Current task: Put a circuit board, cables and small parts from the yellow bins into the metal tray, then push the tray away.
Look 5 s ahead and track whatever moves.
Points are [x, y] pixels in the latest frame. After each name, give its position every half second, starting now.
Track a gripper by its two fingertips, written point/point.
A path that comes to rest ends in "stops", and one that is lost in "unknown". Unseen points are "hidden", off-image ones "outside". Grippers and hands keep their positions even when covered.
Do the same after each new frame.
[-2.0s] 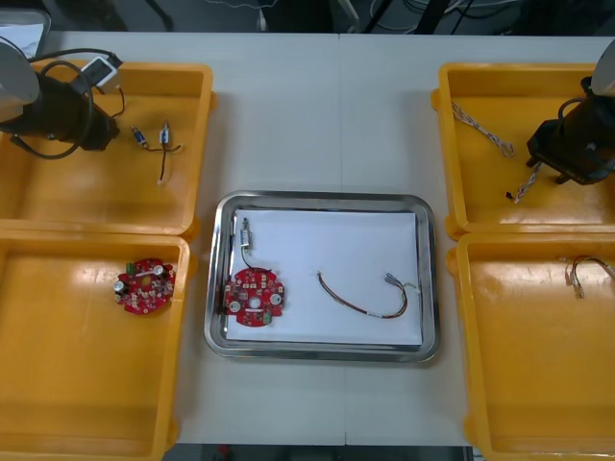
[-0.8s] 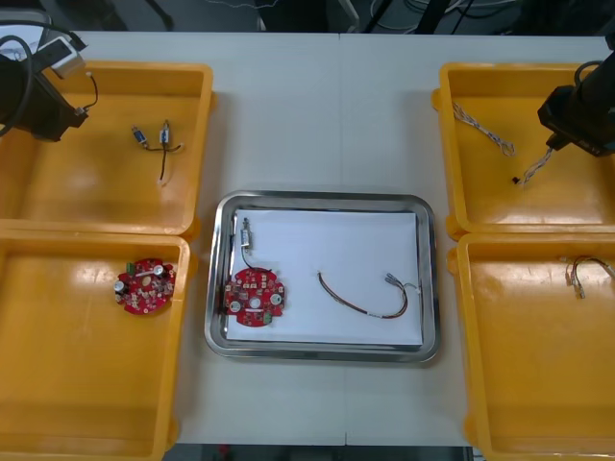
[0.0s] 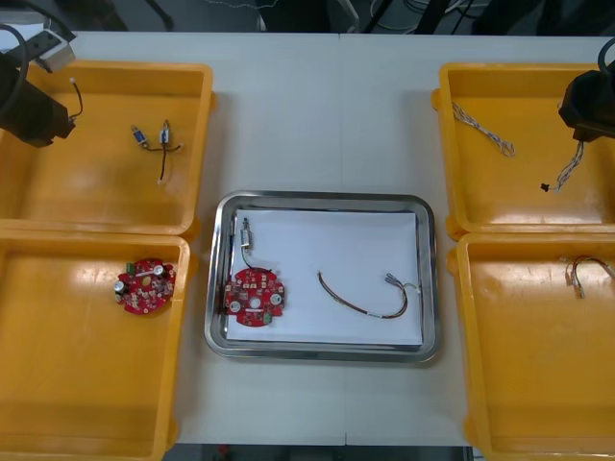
twisted white cable: [578, 137] [536, 120] [470, 173] [406, 207] [365, 221] [361, 237] [366, 238] stops
left gripper: [67, 118]/[73, 126] [65, 126]/[72, 134] [119, 138]/[126, 145] [160, 145]/[166, 152] [173, 146]/[180, 153] [174, 146]/[181, 153] [174, 146]/[181, 152] [175, 145]/[182, 151] [177, 144]/[184, 151] [215, 171]/[223, 176] [254, 198]/[263, 201]
right gripper: [576, 137]/[585, 140] [543, 123]/[551, 128] [476, 176]/[482, 183] [412, 212]/[418, 220] [371, 225]/[376, 232] [362, 234]/[366, 244] [371, 230]/[372, 246] [386, 219]/[386, 237] [399, 195]/[396, 213] outside outside

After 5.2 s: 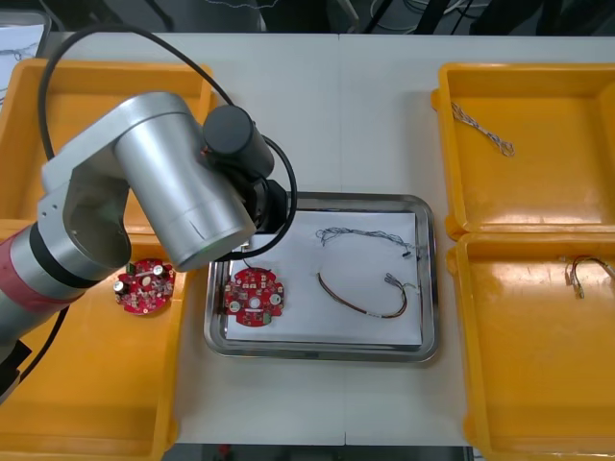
left gripper: [269, 208]/[279, 211] [270, 225]/[280, 227] [271, 241]/[282, 243] [266, 240]/[287, 244] [263, 234]/[287, 238] [223, 201]/[239, 215] [184, 168]/[190, 191] [117, 161]/[126, 179] [67, 168]/[78, 182] [34, 188]/[46, 201] [11, 202]/[22, 214]
right gripper: outside outside outside outside [610, 262]/[612, 275] [575, 279]/[579, 291] [539, 295]/[546, 308] [475, 299]/[480, 317] [422, 317]/[424, 337] [372, 334]/[372, 355] [338, 343]/[338, 365]

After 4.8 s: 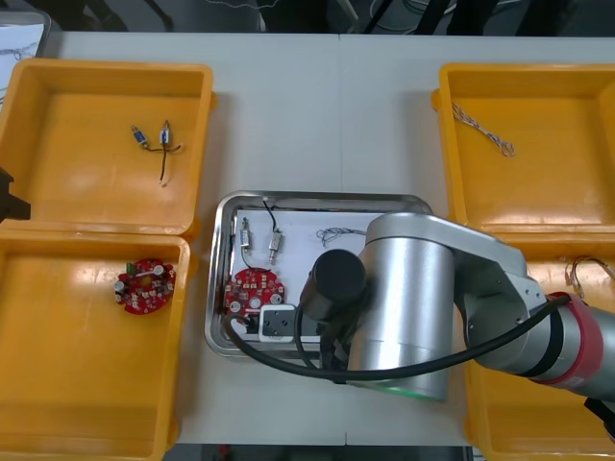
twisted white cable: [366, 238] [366, 238] [366, 238] [366, 237] [362, 233] [357, 221] [356, 208] hidden hidden hidden hidden
small silver part with black lead: [274, 234] [274, 234] [274, 234] [274, 234] [269, 233] [266, 222] [265, 212] [271, 183] [276, 157] [279, 137] [284, 114]
small silver part with black lead: [245, 241] [245, 241] [245, 241] [245, 240] [241, 240] [238, 230] [237, 221] [244, 194] [250, 168] [254, 146] [259, 122]
metal tray lined with white paper: [322, 276] [322, 276] [322, 276] [322, 275] [318, 273] [317, 258] [316, 247] [322, 219] [327, 192] [327, 170] [329, 145]
round red circuit board: [255, 297] [255, 297] [255, 297] [255, 296] [252, 296] [251, 284] [252, 275] [257, 245] [261, 216] [264, 193] [269, 166]
curved multicoloured cable: hidden [367, 299] [367, 299] [367, 298] [363, 294] [361, 279] [360, 267] [365, 240] [368, 215] [367, 192] [368, 167]
left gripper: [17, 202]/[29, 214] [2, 203]/[12, 214] stops
right gripper: [341, 340]/[341, 362] [332, 347]/[332, 369] [326, 346]/[326, 366] [325, 350]/[325, 362] [325, 350]/[325, 358] [326, 333]/[326, 342] [324, 320]/[324, 328] [329, 289]/[329, 298] [333, 260]/[333, 269] [334, 235]/[334, 243] [336, 207]/[336, 216]

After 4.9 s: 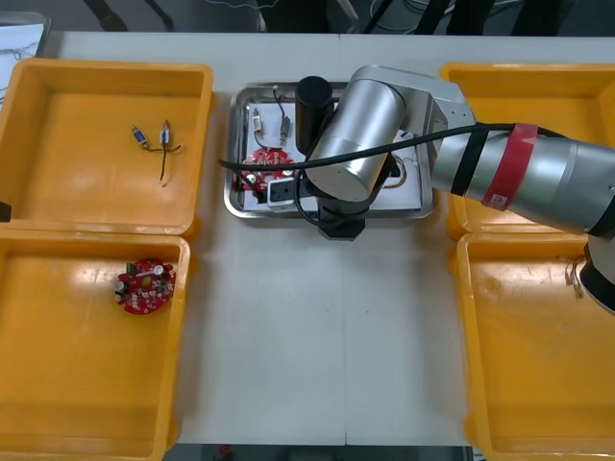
small silver part with black lead: [283, 119] [288, 94] [284, 79] [285, 73] stops
small silver part with black lead: [258, 127] [263, 101] [259, 86] [260, 80] stops
metal tray lined with white paper: [329, 150] [331, 125] [328, 108] [329, 101] stops
round red circuit board: [268, 172] [272, 144] [269, 130] [270, 123] stops
curved multicoloured cable: [368, 172] [369, 149] [365, 130] [366, 122] stops
right gripper: [336, 212]/[336, 221] [335, 185]/[335, 194] [334, 165]/[334, 174] [336, 158]/[336, 166] [338, 157]/[338, 172] [340, 157]/[340, 178] [356, 185]/[356, 205] [395, 199]/[395, 219] [470, 208]/[475, 226] [546, 219]/[552, 232] [584, 237]/[589, 250]

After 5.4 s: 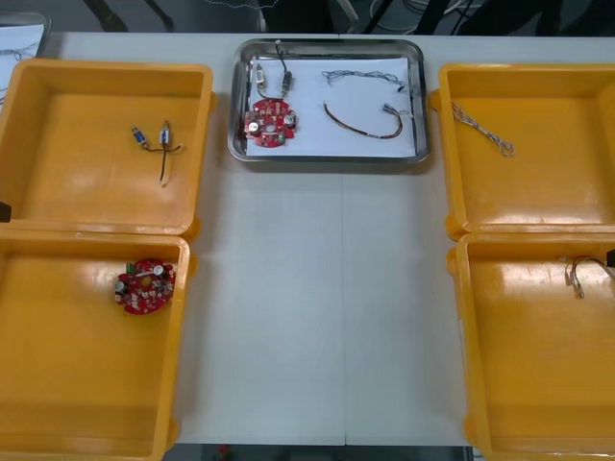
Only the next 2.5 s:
right gripper: [607, 253]/[609, 266] [590, 267]/[593, 280] [580, 269]/[583, 281] [584, 278]/[587, 291] [590, 272]/[593, 286] [594, 268]/[597, 282]

